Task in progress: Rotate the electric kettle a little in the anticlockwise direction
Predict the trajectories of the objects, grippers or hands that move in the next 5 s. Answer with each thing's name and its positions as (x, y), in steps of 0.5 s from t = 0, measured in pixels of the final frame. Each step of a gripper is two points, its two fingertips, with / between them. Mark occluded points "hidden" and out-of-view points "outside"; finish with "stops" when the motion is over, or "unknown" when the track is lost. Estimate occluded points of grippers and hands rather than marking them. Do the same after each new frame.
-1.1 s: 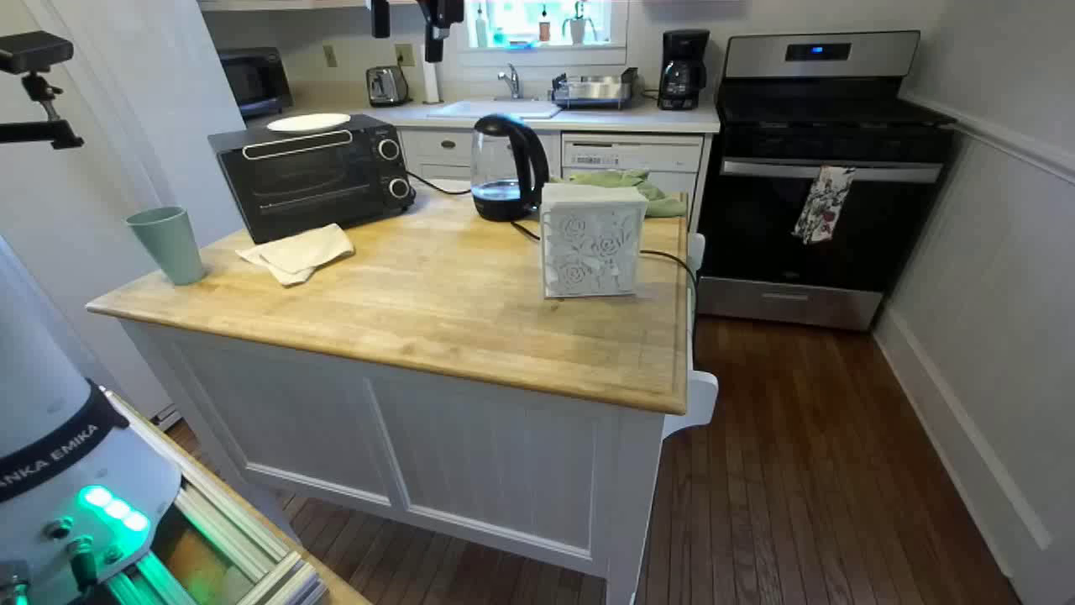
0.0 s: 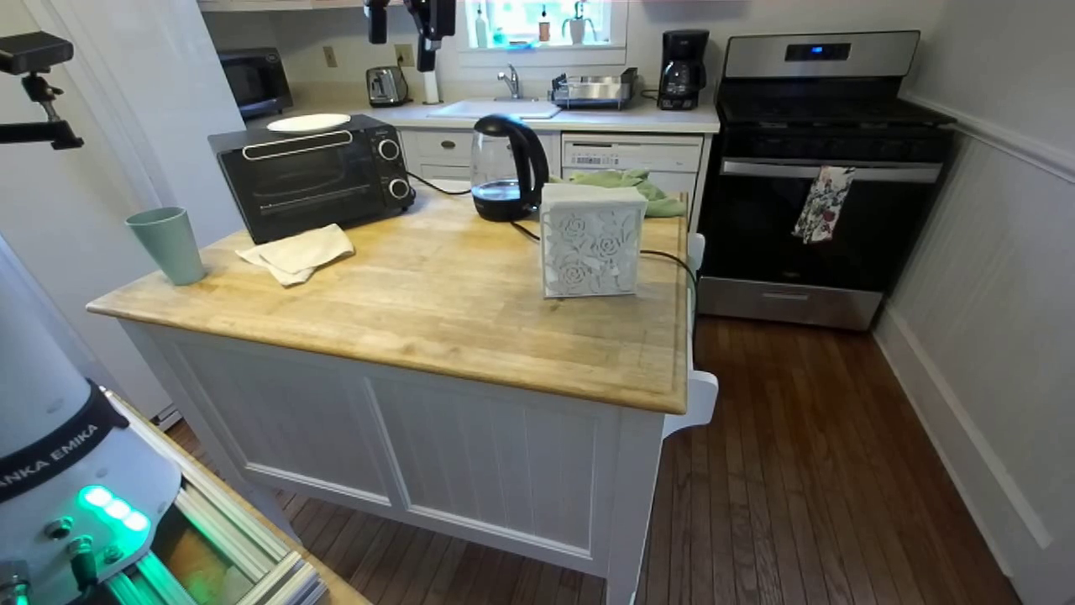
gripper: (426, 71)/(383, 46) (458, 123)/(435, 89) (495, 169)/(483, 133) (503, 195)/(495, 170) (519, 203)/(517, 197) (528, 212)/(528, 212) (529, 211)/(529, 210) (534, 216)/(534, 216) (533, 218)/(533, 218) (536, 205)/(536, 205) (547, 211)/(547, 210)

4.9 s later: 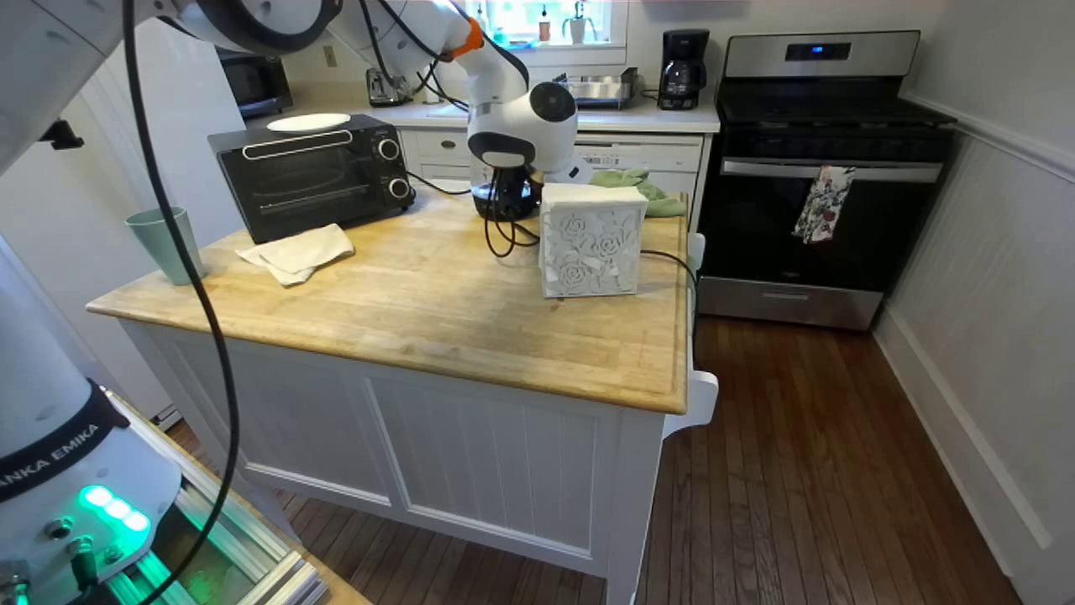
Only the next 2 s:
gripper: (544, 207)/(544, 206) (543, 209)/(543, 208) (526, 192)/(522, 177) (523, 166)/(501, 146) (518, 95)/(478, 87)

